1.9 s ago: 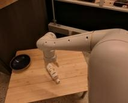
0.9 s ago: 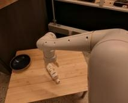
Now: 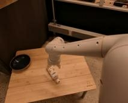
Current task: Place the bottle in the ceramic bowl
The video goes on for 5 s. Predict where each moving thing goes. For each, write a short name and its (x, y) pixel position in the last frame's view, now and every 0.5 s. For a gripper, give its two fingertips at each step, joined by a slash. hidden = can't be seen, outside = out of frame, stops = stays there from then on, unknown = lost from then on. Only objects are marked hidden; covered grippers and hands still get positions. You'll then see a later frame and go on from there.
small clear bottle with white cap: (53, 73) (53, 73) (53, 73) (53, 73) (53, 73) (50, 72) (44, 68) (37, 62) (32, 58) (28, 57) (25, 58)
robot's right gripper: (47, 68)/(59, 67) (46, 70)/(58, 68) (45, 72)/(56, 69) (46, 74)/(56, 70) (47, 75)/(57, 71) (47, 74)/(52, 72) (45, 69)/(46, 68) (38, 62)/(39, 62) (33, 59)/(34, 58) (29, 58)/(30, 58) (22, 61)/(29, 59)

